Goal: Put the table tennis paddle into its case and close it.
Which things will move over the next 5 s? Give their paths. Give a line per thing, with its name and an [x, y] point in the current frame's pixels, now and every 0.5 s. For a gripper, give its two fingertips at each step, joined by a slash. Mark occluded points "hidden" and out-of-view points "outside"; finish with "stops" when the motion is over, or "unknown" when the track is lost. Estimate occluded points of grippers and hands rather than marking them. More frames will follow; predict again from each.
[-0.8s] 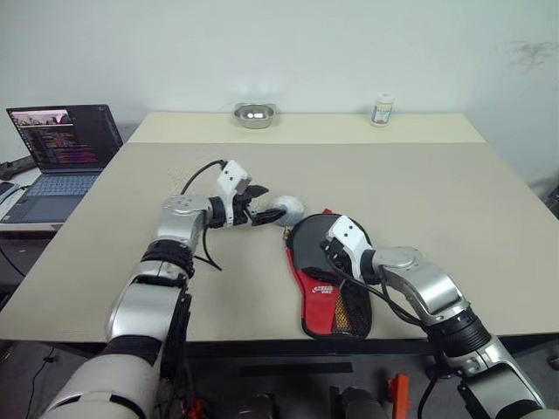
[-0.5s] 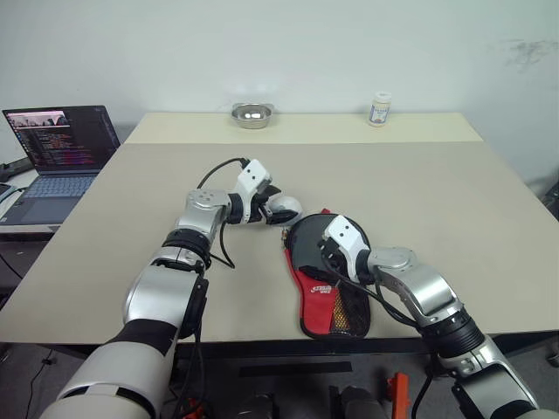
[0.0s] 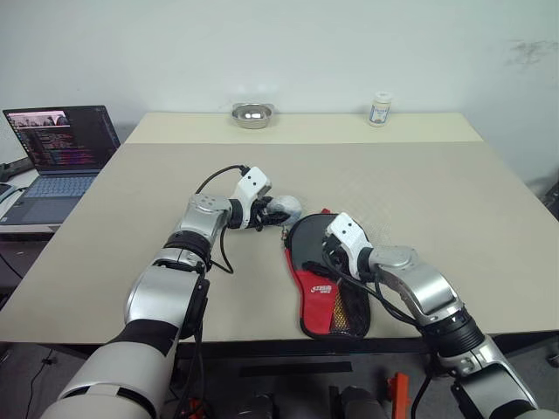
blue and white plush zipper charm: [285, 210] [282, 206] hidden hidden [385, 200] [378, 224] [376, 230] [378, 230] [383, 228] [389, 228] [390, 229]
left gripper: [281, 203]/[291, 216] [279, 197]/[286, 207] [322, 195]/[329, 201] [365, 196]/[370, 203] [381, 196]/[388, 209] [383, 216]/[404, 241] [360, 189]/[383, 207] [297, 145]/[322, 159] [271, 141]/[295, 156] [306, 187]/[322, 211] [330, 223]/[346, 251]
right gripper: [302, 264]/[322, 243] [305, 266]/[325, 244] [305, 271]/[323, 247] [305, 274]/[322, 249] [305, 276]/[321, 250] [296, 277]/[313, 253] [292, 276]/[310, 252] [292, 276]/[309, 252] [300, 273]/[320, 249] [344, 242]/[369, 220] [382, 222]/[411, 204]

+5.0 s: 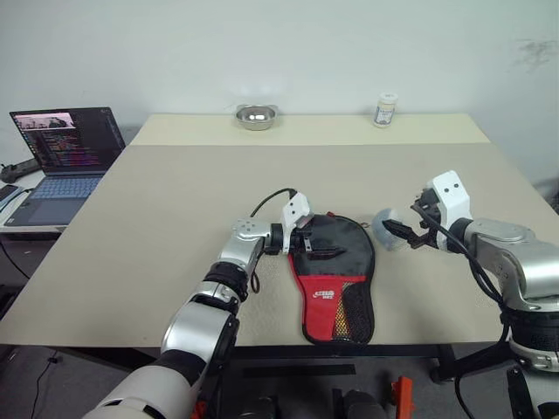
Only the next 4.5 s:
blue and white plush zipper charm: [390, 229] [394, 225] [396, 223] [403, 247] [411, 271] [411, 312] [399, 377] [389, 385] [378, 394] [373, 386]
red and black paddle case: [334, 277] [335, 278] [335, 278] [337, 279] [341, 279] [345, 282] stops
left gripper: [330, 223]/[346, 251] [335, 230]/[349, 259] [336, 240]/[347, 268] [337, 242]/[348, 270] [340, 244]/[351, 271] [345, 242]/[355, 271] [348, 242]/[359, 272] [350, 243]/[361, 273] [352, 244]/[364, 274] [299, 233]/[312, 262]
right gripper: [382, 222]/[411, 204] [371, 230]/[390, 210] [386, 225]/[395, 216] [399, 249]/[407, 239] [411, 274]/[419, 263] [411, 317]/[420, 304] [394, 383]/[408, 366] [384, 382]/[396, 349] [375, 382]/[385, 332] [379, 295]/[393, 260]

